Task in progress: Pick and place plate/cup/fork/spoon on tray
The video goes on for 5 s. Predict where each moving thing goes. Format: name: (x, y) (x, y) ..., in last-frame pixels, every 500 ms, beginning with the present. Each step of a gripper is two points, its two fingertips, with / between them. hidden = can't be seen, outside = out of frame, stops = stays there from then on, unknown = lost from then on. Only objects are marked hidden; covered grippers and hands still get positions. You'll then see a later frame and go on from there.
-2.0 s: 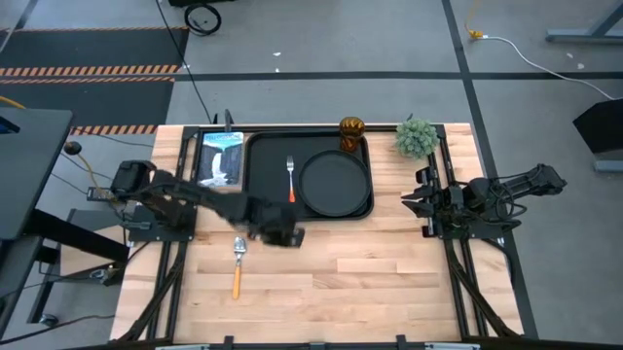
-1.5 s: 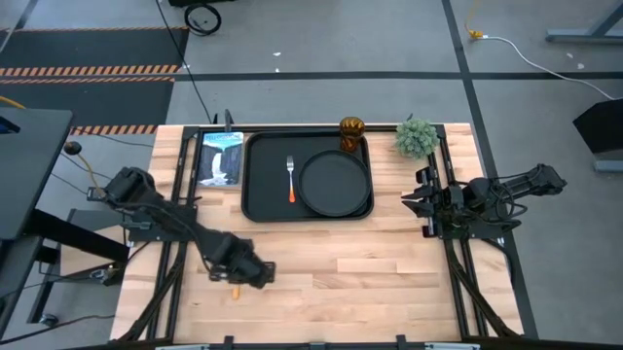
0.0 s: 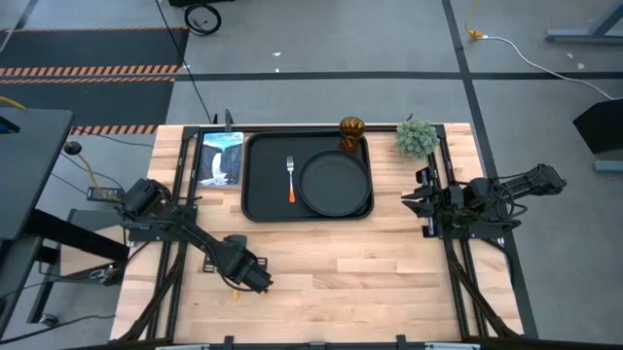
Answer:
spoon with orange handle: (237, 267) (237, 267) (237, 266) (237, 265) (237, 265) (237, 265) (240, 260) (252, 239) (265, 201) (270, 183) (275, 177)
robot's left gripper: (233, 266)/(241, 267) (236, 266)/(239, 267) (235, 264)/(238, 264) (235, 264)/(241, 265) (233, 263)/(241, 265) (236, 264)/(240, 264) (239, 263)/(242, 263) (248, 243)/(251, 244) (269, 200)/(272, 200) (272, 178)/(275, 178) (277, 173)/(279, 174)

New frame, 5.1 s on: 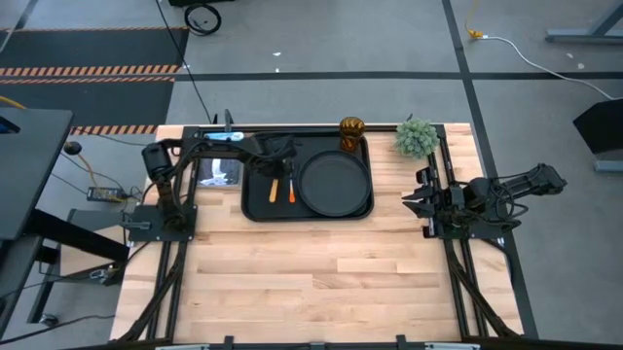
robot's left gripper: (277, 175)/(280, 175) (276, 174)/(281, 175) (278, 167)/(285, 168) (268, 186)/(273, 188) (264, 195)/(269, 198) (267, 196)/(272, 198) (267, 196)/(272, 198) (268, 198)/(270, 200) (270, 197)/(272, 199) stops

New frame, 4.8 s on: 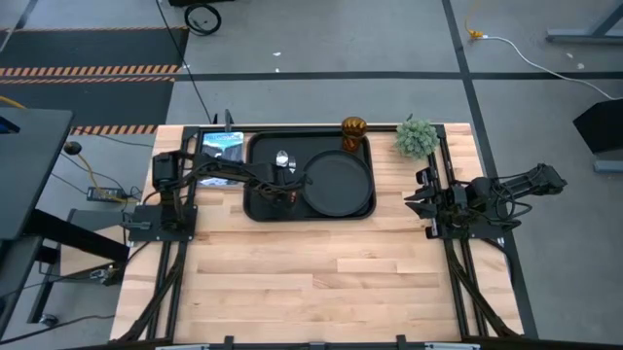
robot's left gripper: (273, 198)/(275, 199) (272, 192)/(275, 193) (292, 194)/(294, 195) (325, 183)/(326, 183) (328, 181)/(328, 181) (336, 187)/(336, 187) (281, 214)/(281, 215) (269, 215)/(269, 216) (255, 232)/(255, 233) (240, 226)/(239, 228) (240, 225)/(240, 226)
robot's right gripper: (408, 202)/(407, 198) (408, 202)/(407, 198) (409, 201)/(408, 197) (397, 208)/(397, 204) (390, 205)/(390, 202) (390, 198)/(390, 196) stops

